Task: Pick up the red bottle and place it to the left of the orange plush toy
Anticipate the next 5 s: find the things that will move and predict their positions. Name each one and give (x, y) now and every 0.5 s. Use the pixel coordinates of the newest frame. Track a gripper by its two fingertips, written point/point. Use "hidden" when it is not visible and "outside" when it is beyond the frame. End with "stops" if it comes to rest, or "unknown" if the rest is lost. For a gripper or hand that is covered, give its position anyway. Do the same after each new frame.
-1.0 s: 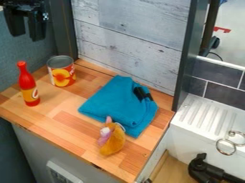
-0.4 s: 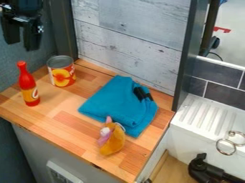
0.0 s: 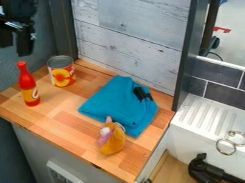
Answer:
red bottle: (28, 86) (28, 86) (28, 86) (32, 82) (38, 76) (45, 76) (57, 99) (59, 109) (60, 115) stops
black robot gripper: (6, 46)/(25, 55) (9, 55)/(28, 63) (12, 64)/(30, 71) (17, 64)/(32, 70) (22, 58)/(34, 62) (29, 57)/(38, 60) (41, 80)/(50, 83) (44, 90)/(53, 93) (47, 96)/(56, 100) (49, 86)/(64, 93) (47, 55)/(66, 65)

